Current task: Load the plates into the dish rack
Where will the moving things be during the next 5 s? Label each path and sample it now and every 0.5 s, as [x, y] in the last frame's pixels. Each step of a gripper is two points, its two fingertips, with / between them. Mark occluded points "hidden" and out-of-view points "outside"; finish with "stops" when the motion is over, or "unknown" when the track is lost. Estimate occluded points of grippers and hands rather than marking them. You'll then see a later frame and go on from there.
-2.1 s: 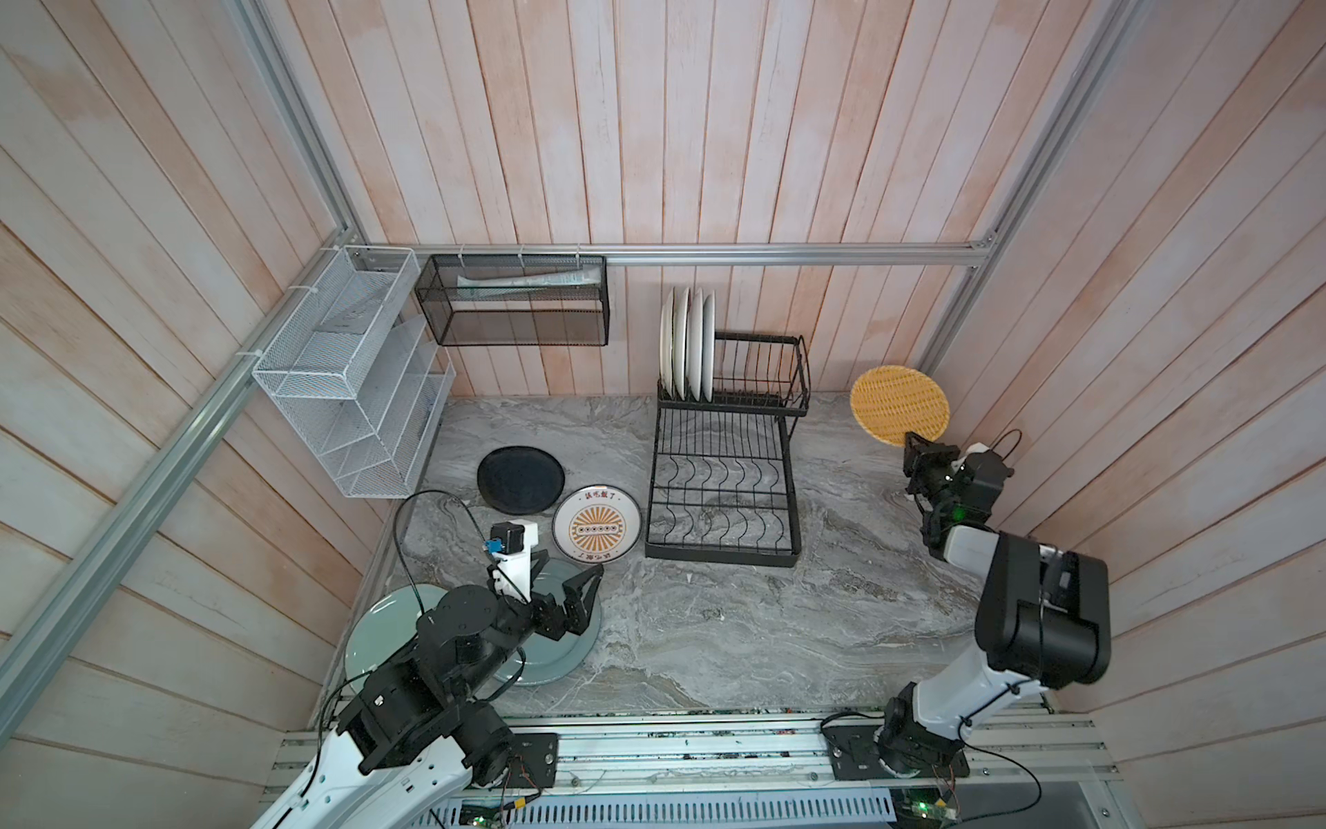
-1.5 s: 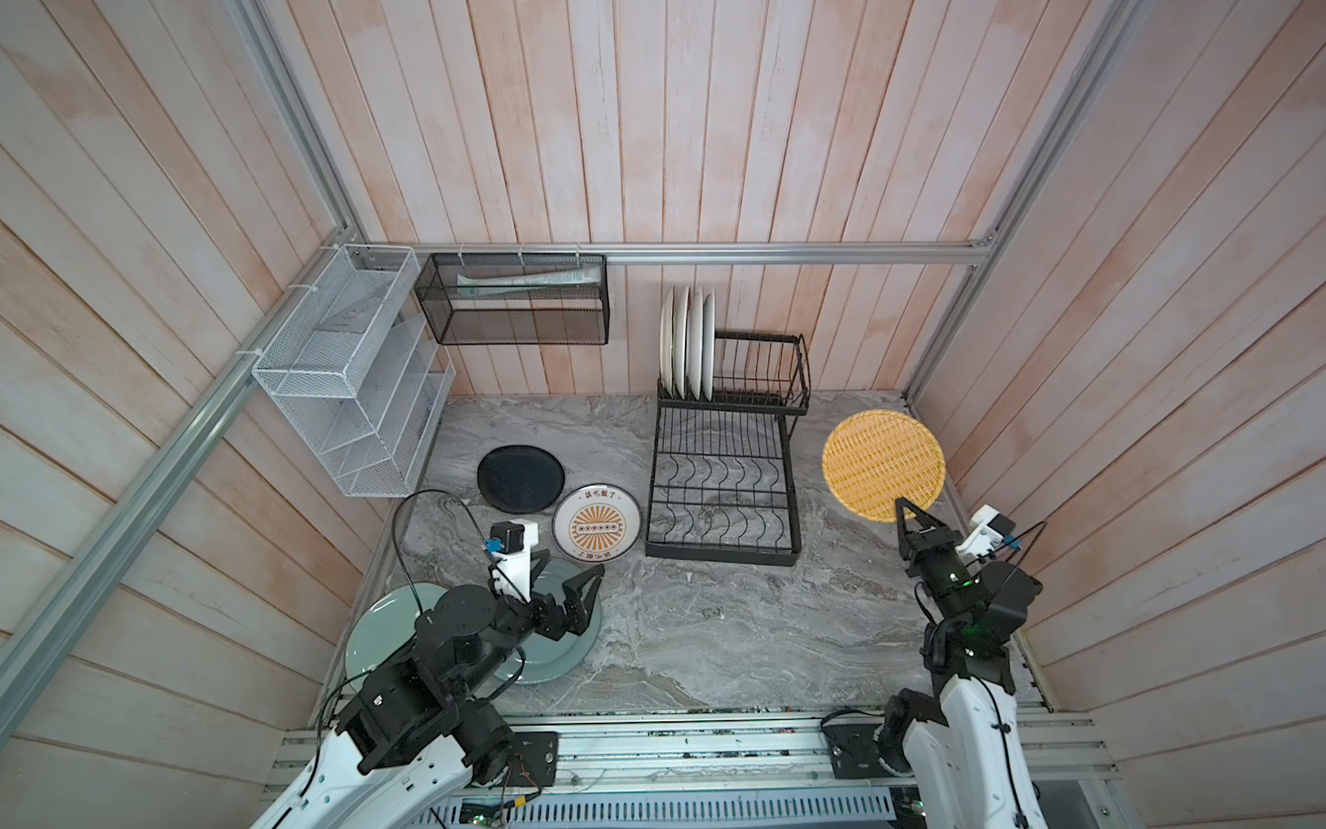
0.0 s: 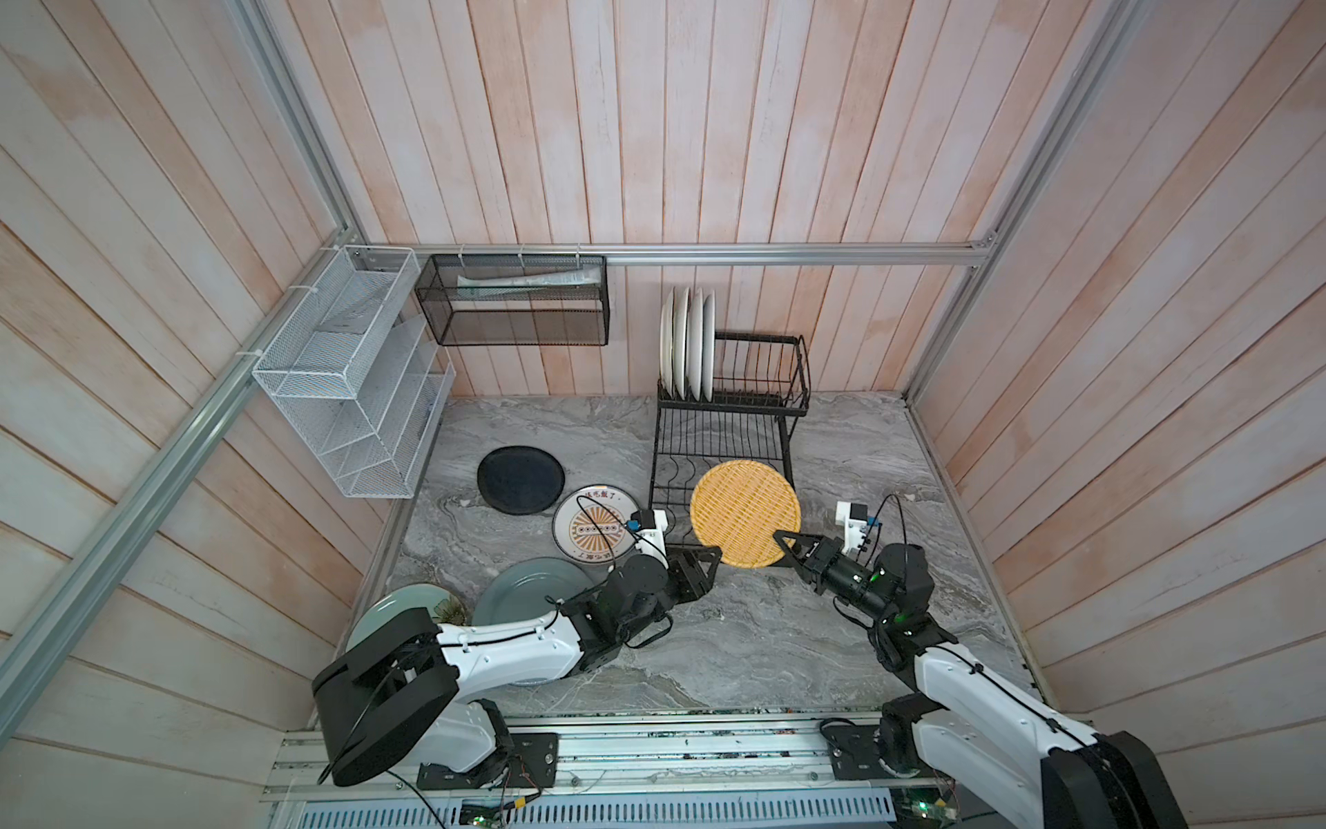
yellow woven plate: [746, 512] [748, 510] [732, 518] [722, 510] [749, 425] [757, 366] [751, 323] [735, 329] [727, 336] stops
robot's left gripper: [699, 557]/[719, 550] [723, 537]/[725, 536] [718, 549]/[719, 548] [692, 550]/[694, 549] [719, 466]/[723, 466] [730, 383]/[734, 382] [738, 352]/[742, 352] [727, 345]/[730, 345] [716, 351]/[719, 351] [716, 357]/[719, 356] [708, 346]/[711, 345]
robot's right gripper: [776, 533]/[776, 535] [777, 534]/[777, 536] [777, 519]/[783, 538] [787, 483]/[805, 495] [776, 516]/[798, 522] [768, 519]/[790, 519] [765, 520]/[787, 519] [765, 520]/[786, 519] [759, 523]/[781, 523] [755, 525]/[777, 525] [749, 531]/[772, 532]

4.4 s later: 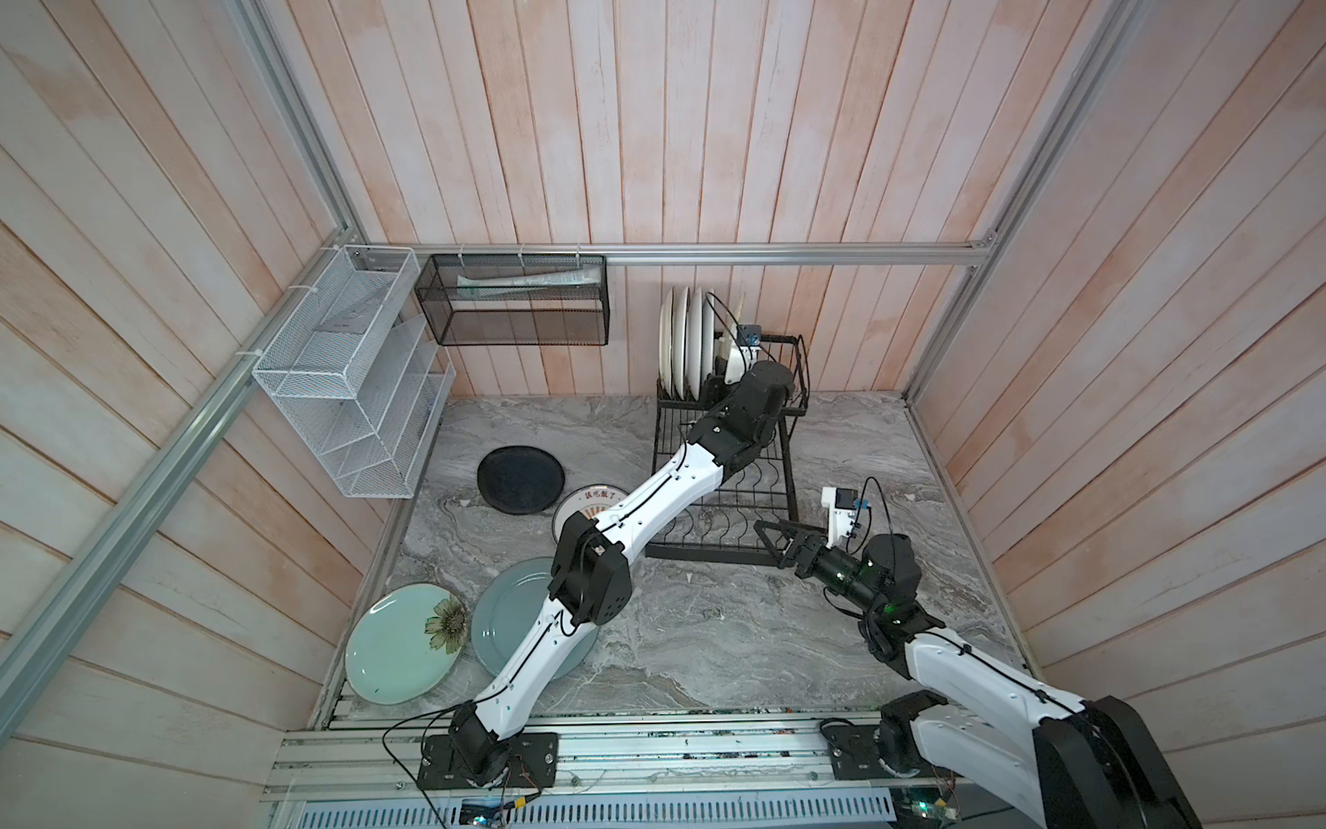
robot's left gripper: [717, 357]/[720, 357] [710, 346]/[712, 346] [708, 349]/[711, 349] [710, 361]/[713, 360] [710, 361]/[716, 359] [712, 351]/[725, 348] [716, 329]/[740, 327] [645, 385]/[707, 385] [517, 519]/[565, 494] [542, 536]/[578, 520] [550, 529]/[579, 516]

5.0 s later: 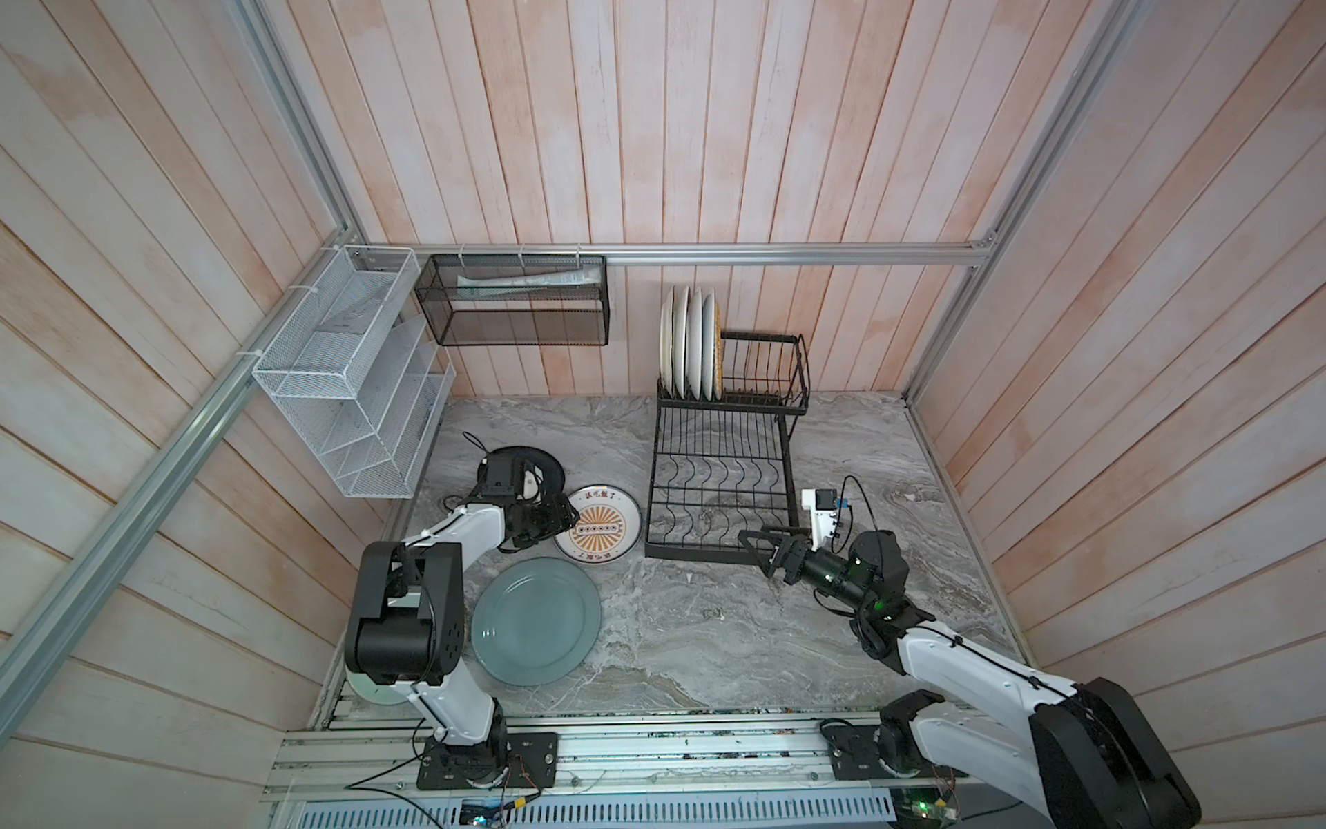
white plate with orange sunburst: [597, 522] [599, 522] [603, 522] [607, 510] [570, 475] [586, 475] [626, 489] [640, 489] [635, 495] [665, 459] [740, 321]
robot's left gripper: [550, 529]/[579, 516] [559, 526]/[580, 515] [566, 525]/[572, 520] [571, 513]/[571, 513] [535, 485]/[535, 485] [542, 488]/[543, 487] [588, 487]/[589, 486] [602, 487]/[603, 486] [588, 494]/[610, 481] [536, 456]/[585, 431] [536, 503]/[588, 518]
robot's right gripper: [741, 534]/[762, 529] [740, 534]/[761, 528] [740, 534]/[760, 528] [740, 534]/[760, 528] [741, 528]/[764, 520] [724, 523]/[760, 499] [660, 566]/[690, 516] [635, 543]/[652, 513] [634, 528]/[636, 524] [658, 505]/[661, 502] [720, 359]/[724, 357]

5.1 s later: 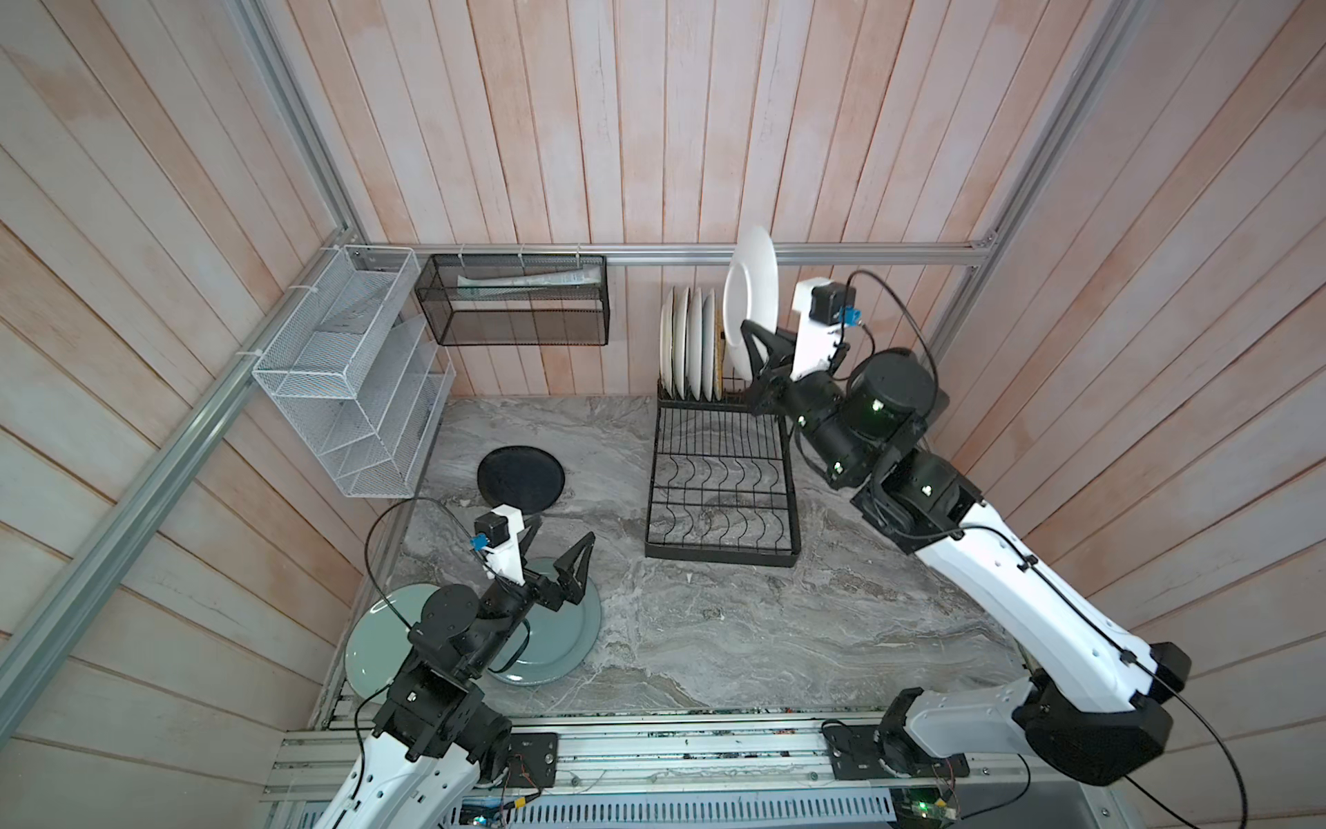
white plate with orange sunburst: [750, 303] [756, 294] [747, 320] [741, 337] [740, 340] [739, 343] [733, 348] stops
robot's left gripper: [542, 517]/[593, 534] [535, 539]/[584, 561] [525, 543]/[575, 560] [530, 544]/[580, 562] [530, 544]/[580, 562] [530, 544]/[580, 562] [530, 545]/[580, 562] [530, 545]/[580, 562] [530, 545]/[580, 562] [533, 544]/[584, 554] [513, 536]/[560, 523]
robot's right gripper: [740, 327]/[745, 326] [747, 293]/[751, 293] [729, 334]/[733, 334] [733, 329]/[736, 329] [730, 335]/[733, 336] [728, 336]/[736, 337] [719, 340]/[736, 341] [722, 330]/[744, 331] [725, 319]/[750, 321] [739, 346]/[778, 346] [755, 464]/[797, 458]

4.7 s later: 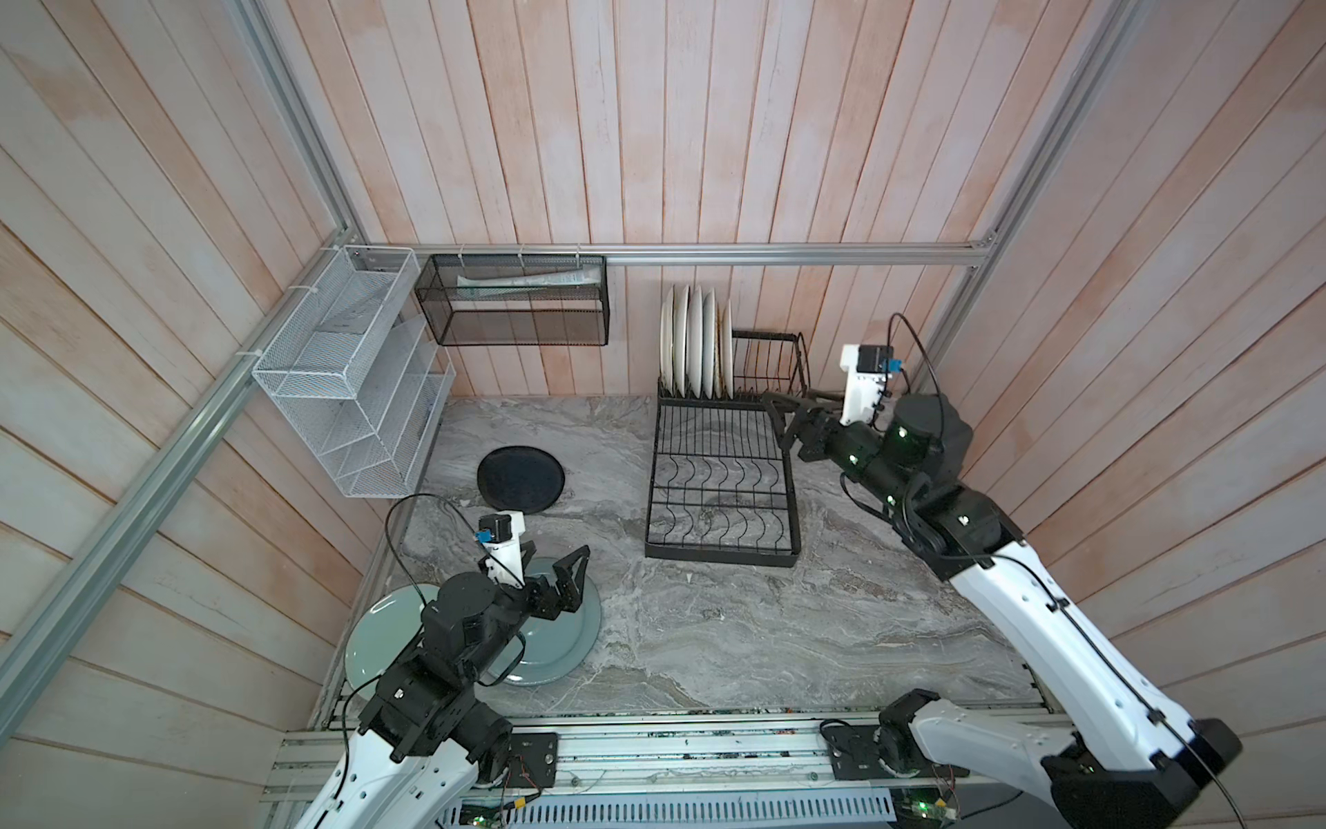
black plate: [520, 479] [520, 479] [522, 478] [525, 477] [530, 475] [549, 477] [576, 493] [583, 500] [588, 506] [592, 506] [602, 505]
robot's left gripper: [536, 544]/[587, 550] [492, 538]/[526, 512] [479, 518]/[499, 495] [485, 502]/[501, 486] [495, 490]/[505, 479] [513, 487]/[513, 486] [537, 504]/[538, 503] [552, 510]/[553, 510] [545, 507]/[555, 502] [558, 501]/[566, 496] [566, 499]/[567, 499]
robot's right gripper: [763, 394]/[804, 393] [743, 496]/[782, 488] [733, 521]/[770, 507] [733, 516]/[769, 501] [733, 516]/[768, 501] [735, 517]/[770, 501] [733, 518]/[768, 502] [731, 520]/[765, 503] stops

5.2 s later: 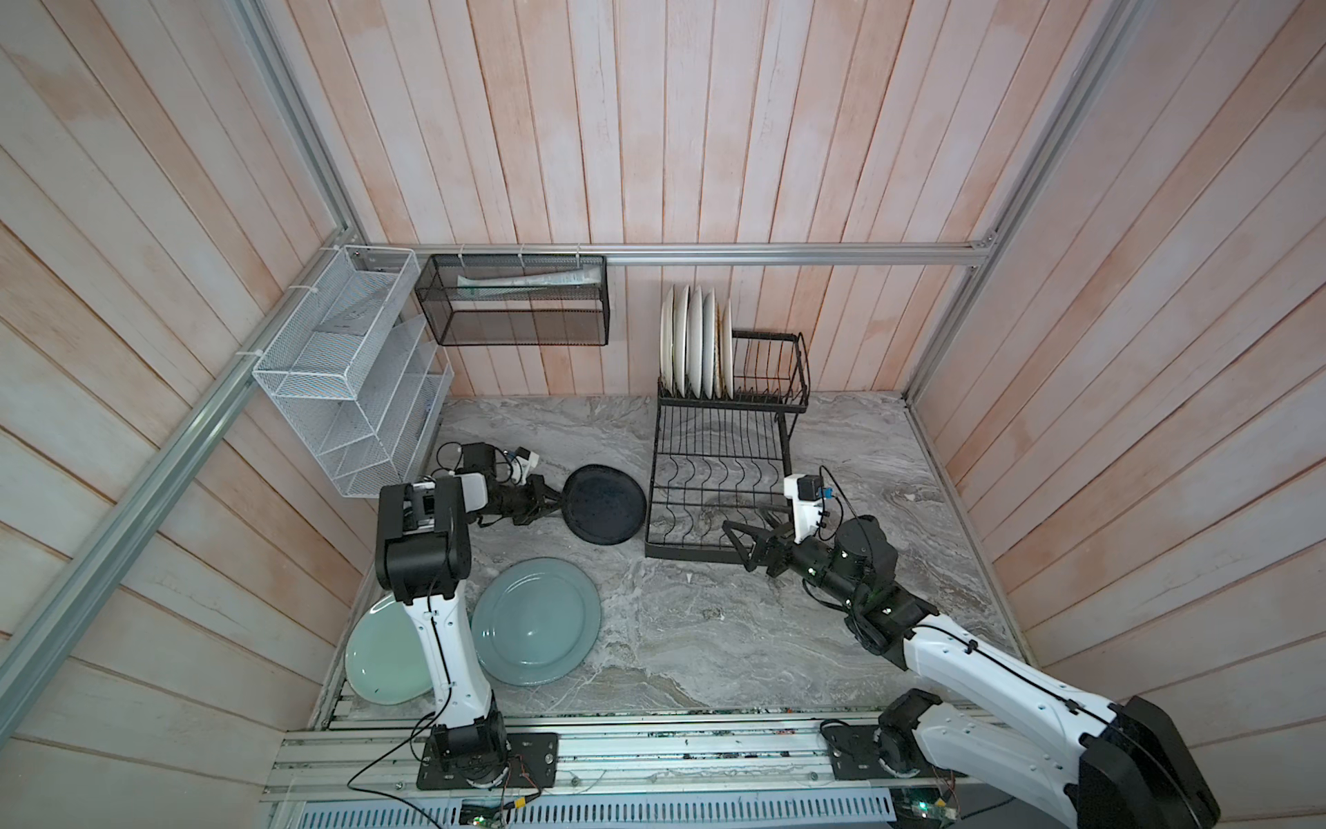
black plate: [603, 504] [582, 495] [574, 466] [589, 478] [601, 488] [604, 492] [605, 494] [605, 499] [603, 484] [596, 430] [645, 326]
robot's left gripper: [567, 501]/[568, 500] [548, 504]/[548, 503] [537, 478]/[537, 477] [544, 482]/[545, 482] [558, 493]/[559, 493] [562, 495]/[563, 494] [563, 498]/[564, 497] [562, 501]/[563, 499] [556, 487]/[568, 471] [518, 417]/[547, 408] [535, 484]/[561, 505]
robot's right gripper: [725, 524]/[758, 508] [723, 525]/[756, 509] [709, 543]/[742, 516] [658, 573]/[687, 520] [637, 550]/[646, 508] [624, 529]/[628, 497] [619, 519]/[621, 495] [615, 516]/[615, 511] [615, 508]/[615, 502] [598, 470]/[601, 463] [612, 379]/[620, 372]

